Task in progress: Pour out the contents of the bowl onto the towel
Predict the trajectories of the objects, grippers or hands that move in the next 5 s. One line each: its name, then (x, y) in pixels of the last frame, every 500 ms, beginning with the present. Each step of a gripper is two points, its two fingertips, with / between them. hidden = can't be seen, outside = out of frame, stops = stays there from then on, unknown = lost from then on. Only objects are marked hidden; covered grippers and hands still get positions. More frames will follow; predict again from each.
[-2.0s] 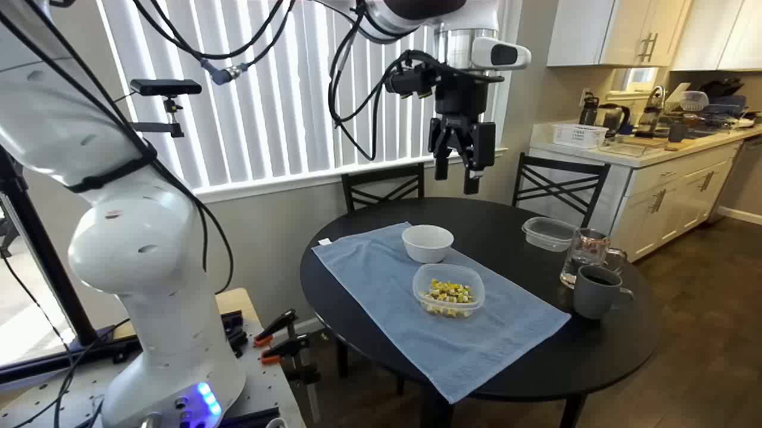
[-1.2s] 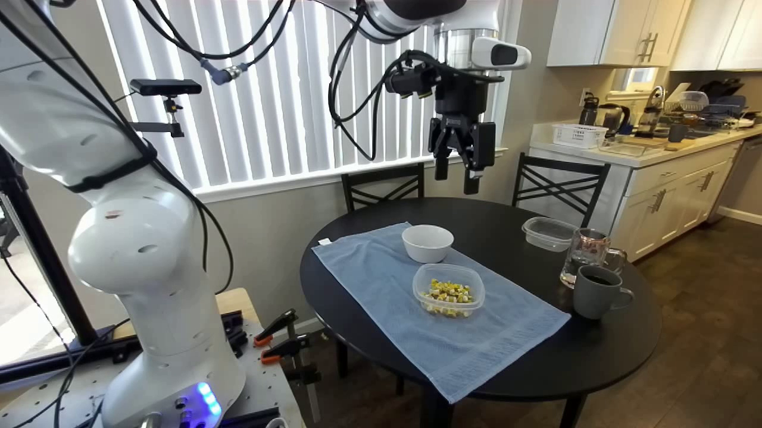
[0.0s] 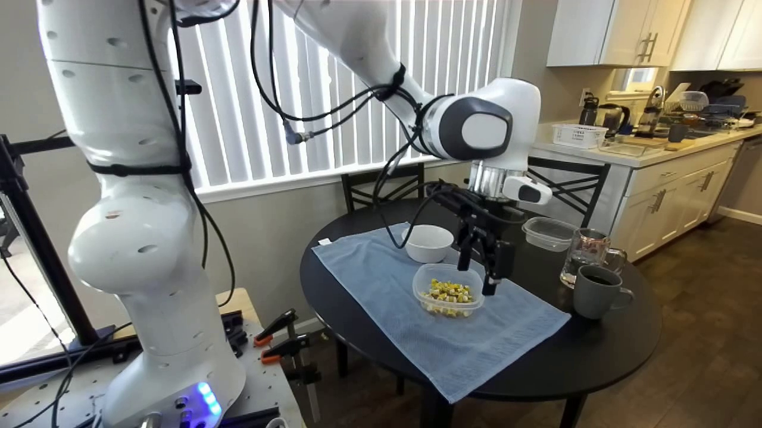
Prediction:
clear plastic bowl: (449, 291) (449, 291) (449, 291) (449, 291) (449, 291) (449, 291) (450, 291) (458, 290) (467, 287) (487, 268) (505, 256)
small yellow pieces: (449, 297) (449, 297) (449, 297) (449, 297) (449, 297) (449, 297) (450, 297) (459, 296) (469, 294) (490, 274) (507, 259)
gripper: (487, 294)/(464, 272) (503, 319)/(487, 295) (496, 305)/(478, 283) (488, 302)/(471, 279) (485, 316)/(468, 293) (482, 330)/(467, 307) (478, 325)/(471, 313) (481, 315)/(480, 313) (496, 307)/(494, 306) (520, 281)/(519, 280) (541, 259)/(540, 258)

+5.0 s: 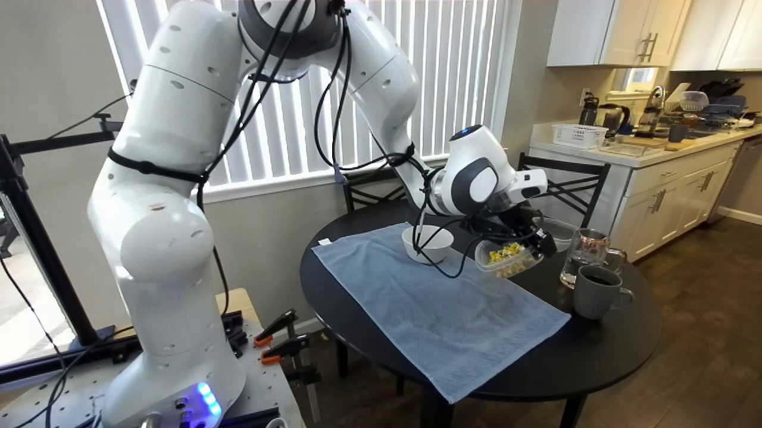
clear plastic bowl: (505, 256) (500, 240) (493, 227) (485, 214) (481, 196) (477, 187) (476, 182) (483, 187) (470, 186) (470, 191) (465, 190)
small yellow pieces: (507, 259) (502, 243) (493, 230) (484, 218) (481, 204) (477, 196) (474, 191) (481, 199) (467, 202) (462, 207) (458, 206)
gripper: (541, 259)/(540, 258) (533, 242)/(531, 242) (523, 218)/(522, 218) (512, 213)/(511, 213) (509, 196)/(508, 196) (494, 182)/(493, 182) (499, 176)/(498, 176) (505, 177)/(504, 177) (487, 174)/(486, 174) (488, 181)/(487, 181) (483, 182)/(482, 182)

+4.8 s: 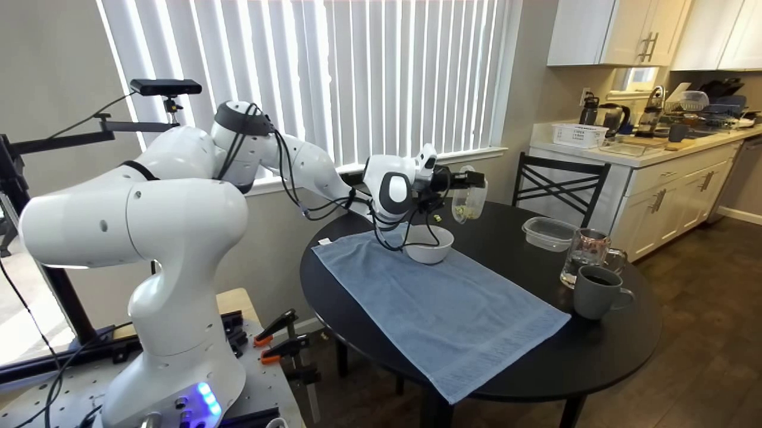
clear plastic bowl: (469, 194) (458, 185) (449, 185) (448, 163) (448, 153) (449, 160) (447, 174) (446, 172) (463, 185) (489, 227) (500, 263)
small yellow pieces: (462, 209) (452, 202) (443, 202) (445, 179) (441, 177) (429, 209) (425, 226) (424, 239) (424, 241) (424, 241) hidden
gripper: (486, 184)/(486, 184) (475, 175)/(474, 176) (467, 173)/(466, 173) (477, 154)/(476, 154) (459, 129)/(458, 130) (464, 139)/(463, 140) (457, 150)/(457, 151) (453, 144)/(453, 146) (461, 146)/(461, 147) (503, 201)/(502, 203) (527, 245)/(526, 246)

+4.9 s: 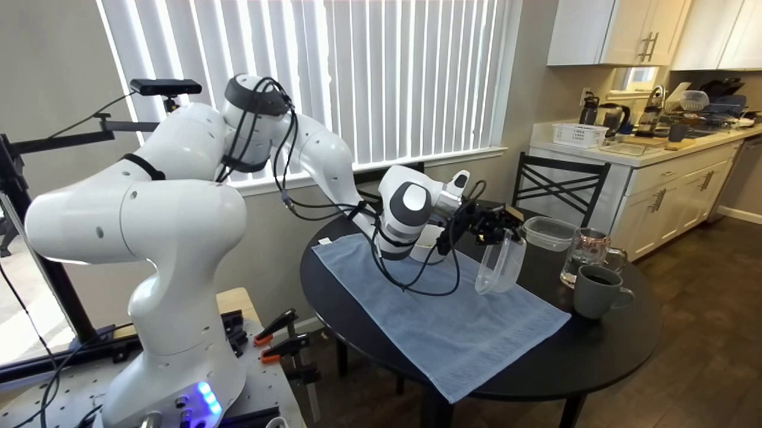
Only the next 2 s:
clear plastic bowl: (501, 262) (492, 273) (475, 278) (449, 270) (441, 271)
gripper: (525, 241)/(523, 242) (531, 266)/(529, 266) (511, 276)/(509, 276) (473, 272)/(470, 271) (471, 273)/(462, 269)

